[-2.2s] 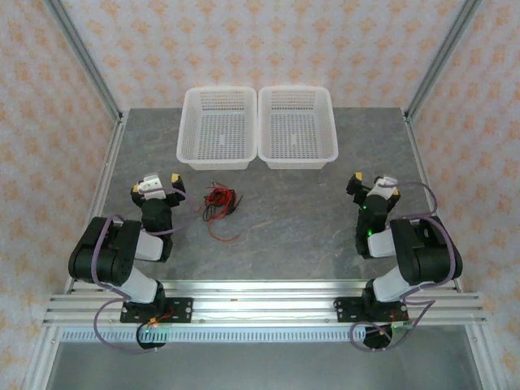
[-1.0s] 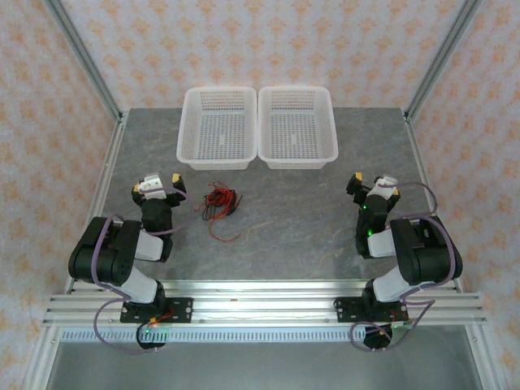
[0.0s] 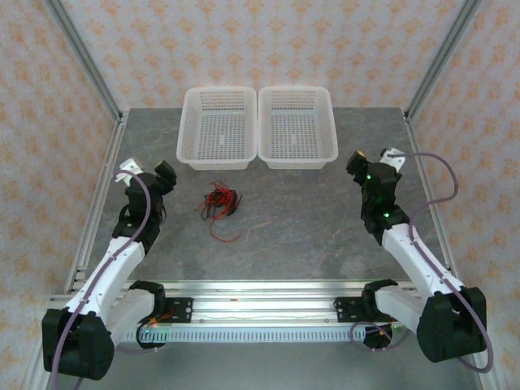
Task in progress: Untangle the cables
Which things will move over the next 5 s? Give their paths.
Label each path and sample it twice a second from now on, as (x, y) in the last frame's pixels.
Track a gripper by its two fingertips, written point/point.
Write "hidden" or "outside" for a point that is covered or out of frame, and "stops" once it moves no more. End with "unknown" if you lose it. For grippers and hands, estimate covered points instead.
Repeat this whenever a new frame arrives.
red cable: (220, 206) (220, 206) (225, 201) (233, 199) (241, 204) (243, 209) (244, 214) (249, 218) (269, 219) (276, 222) (276, 223)
black cable: (221, 203) (221, 203) (226, 199) (232, 199) (236, 203) (238, 209) (240, 215) (244, 219) (260, 215) (266, 218) (269, 218)
robot's left gripper: (141, 178)/(161, 164) (187, 201)/(204, 195) (203, 201)/(218, 196) (226, 193)/(230, 192) (232, 206)/(232, 206) (230, 208)/(230, 208) (228, 210)/(228, 210) (215, 194)/(226, 192) (243, 204)/(254, 202) (258, 208)/(269, 205) (265, 211)/(273, 208)
robot's right gripper: (361, 154)/(386, 166) (315, 185)/(337, 191) (299, 195)/(320, 202) (282, 199)/(303, 205) (253, 192)/(272, 193) (241, 206)/(256, 203) (245, 206)/(245, 206) (256, 213)/(258, 213) (277, 217)/(278, 217) (279, 218)/(281, 218) (279, 221)/(281, 221)

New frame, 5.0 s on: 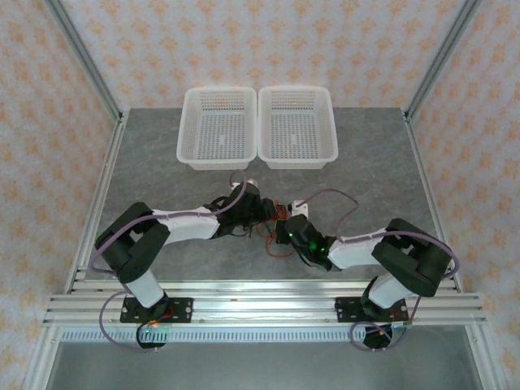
red cable: (276, 223) (277, 223) (279, 220) (278, 221) (273, 223) (271, 222) (263, 224) (260, 223) (258, 222) (254, 220) (253, 219)
black cable: (269, 218) (271, 216) (271, 214) (270, 214) (265, 215) (262, 214) (260, 219) (258, 219) stops
robot's left gripper: (265, 211)/(273, 208) (274, 206)/(277, 206) (268, 206)/(268, 206) (252, 215)/(252, 215) (242, 217)/(242, 217) (230, 203)/(230, 203) (227, 209)/(227, 209) (227, 208)/(227, 208) (226, 205)/(226, 205) (205, 201)/(208, 200) (194, 205)/(198, 204)
robot's right gripper: (279, 221)/(281, 221) (279, 223)/(280, 223) (288, 220)/(289, 220) (299, 219)/(300, 219) (293, 219)/(294, 219) (292, 216)/(293, 216) (286, 217)/(303, 216) (264, 223)/(279, 212) (266, 228)/(274, 222) (270, 221)/(270, 221) (277, 222)/(277, 222)

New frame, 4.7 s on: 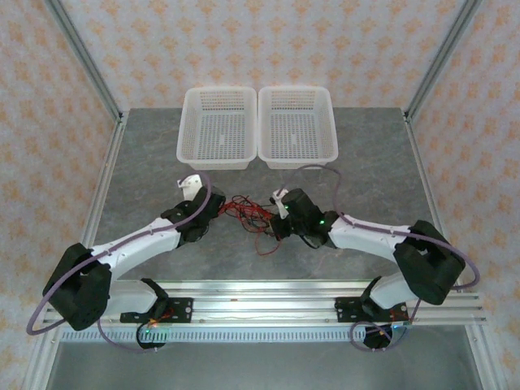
red cable: (251, 219) (255, 219) (256, 219) (254, 219) (254, 218) (256, 214) (269, 210) (280, 210) (275, 213) stops
black cable: (253, 215) (258, 217) (260, 218) (260, 218) (260, 217) (262, 215) (269, 212) (280, 214) (279, 214) stops
robot's left gripper: (196, 200)/(199, 199) (195, 207)/(199, 205) (185, 208)/(203, 202) (188, 192)/(209, 185) (217, 211)/(232, 208) (212, 214)/(225, 210) (211, 213)/(226, 209) (205, 202)/(225, 196) (211, 197)/(230, 193) (236, 202)/(252, 200) (228, 209)/(243, 207)
robot's right gripper: (272, 221)/(273, 221) (281, 223)/(282, 223) (287, 213)/(300, 215) (269, 213)/(283, 208) (267, 217)/(278, 211) (279, 210)/(279, 210) (307, 206)/(308, 206) (329, 210)/(334, 213) (315, 197)/(335, 206) (276, 208)/(290, 212) (287, 218)/(294, 221)

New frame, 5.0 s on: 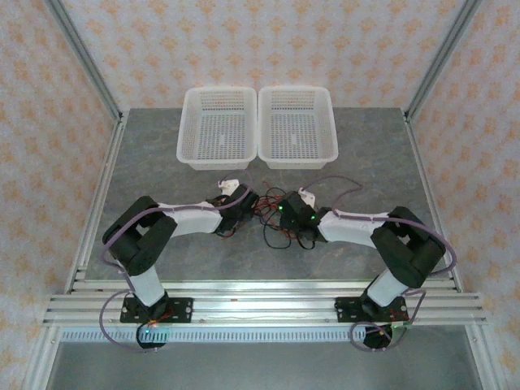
red cable: (271, 212) (273, 213) (275, 216) (275, 217) (275, 217) (276, 217) (278, 216) (284, 217) (291, 217) (296, 217) (298, 214)
black cable: (276, 216) (281, 214) (293, 214) (293, 215) (294, 215) (295, 216) (291, 217) (295, 218) stops
robot's left gripper: (228, 209)/(244, 207) (210, 217)/(225, 214) (195, 219)/(212, 215) (208, 194)/(227, 191) (252, 204)/(269, 205) (251, 209)/(267, 210) (236, 211)/(252, 209) (230, 211)/(245, 209) (217, 212)/(235, 211) (250, 210)/(268, 213) (243, 211)/(255, 210)
robot's right gripper: (287, 218)/(294, 221) (317, 215)/(323, 218) (331, 214)/(340, 218) (320, 197)/(333, 204) (298, 197)/(310, 203) (303, 203)/(310, 207) (308, 203)/(314, 206) (335, 212)/(335, 212) (327, 195)/(341, 201) (323, 209)/(337, 213) (329, 207)/(331, 207)

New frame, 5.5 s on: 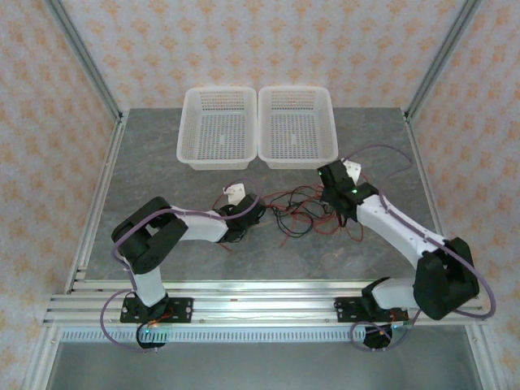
red cable: (300, 212) (303, 213) (307, 214) (308, 214) (309, 214) (309, 214) (309, 214) (309, 214) stops
robot's right gripper: (339, 192)/(340, 192) (370, 187)/(370, 188) (364, 194)/(378, 203) (326, 193)/(343, 198) (339, 184)/(343, 185) (371, 163)/(372, 163) (334, 186)/(347, 191) (343, 189)/(348, 191) (384, 165)/(387, 167) (342, 181)/(355, 186) (342, 191)/(351, 194)

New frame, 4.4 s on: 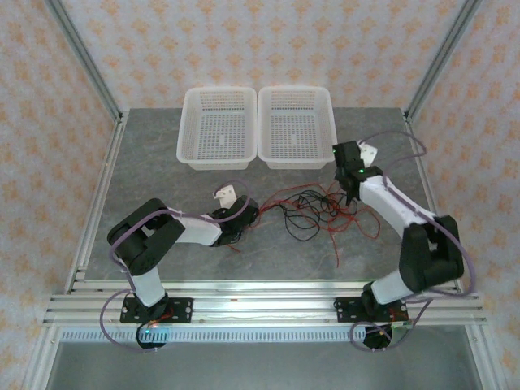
red cable: (311, 213) (312, 213) (316, 210) (307, 217) (297, 223) (288, 223) (283, 214) (272, 207) (265, 213) (259, 217) (259, 217)
black cable: (305, 213) (304, 213) (306, 210) (300, 213) (294, 216) (280, 215) (272, 205) (263, 202) (254, 210) (246, 217) (246, 217)
robot's left gripper: (238, 211)/(238, 211) (237, 211)/(237, 211) (237, 211)/(237, 211) (232, 211)/(232, 211) (244, 191)/(256, 190) (274, 208)/(284, 209) (260, 191)/(268, 190) (244, 192)/(251, 190) (240, 199)/(247, 197) (228, 207)/(240, 206) (222, 192)/(235, 190)
robot's right gripper: (349, 171)/(362, 176) (341, 192)/(350, 195) (350, 187)/(356, 190) (357, 191)/(357, 191) (322, 198)/(322, 198) (311, 199)/(312, 199) (320, 196)/(321, 196) (365, 189)/(365, 189) (336, 185)/(339, 187) (280, 188)/(292, 193) (269, 196)/(275, 199)

